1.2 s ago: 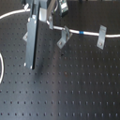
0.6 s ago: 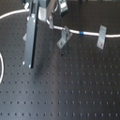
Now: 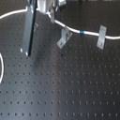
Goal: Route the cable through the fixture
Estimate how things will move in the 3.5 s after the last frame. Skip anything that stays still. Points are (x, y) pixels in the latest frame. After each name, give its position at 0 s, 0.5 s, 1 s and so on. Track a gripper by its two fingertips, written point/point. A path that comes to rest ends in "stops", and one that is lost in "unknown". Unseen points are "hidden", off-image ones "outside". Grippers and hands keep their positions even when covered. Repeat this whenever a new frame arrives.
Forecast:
white cable with colored bands: (52, 18) (56, 14) (60, 12) (60, 12) (60, 13) (60, 15) (59, 17) (58, 17)
robot gripper: (53, 23)/(54, 22) (58, 19)/(60, 18) (64, 19)/(66, 18) (65, 19)/(68, 18) (63, 20)/(66, 19) (61, 21)/(64, 21) (60, 23)/(63, 23) (59, 23)/(61, 23)

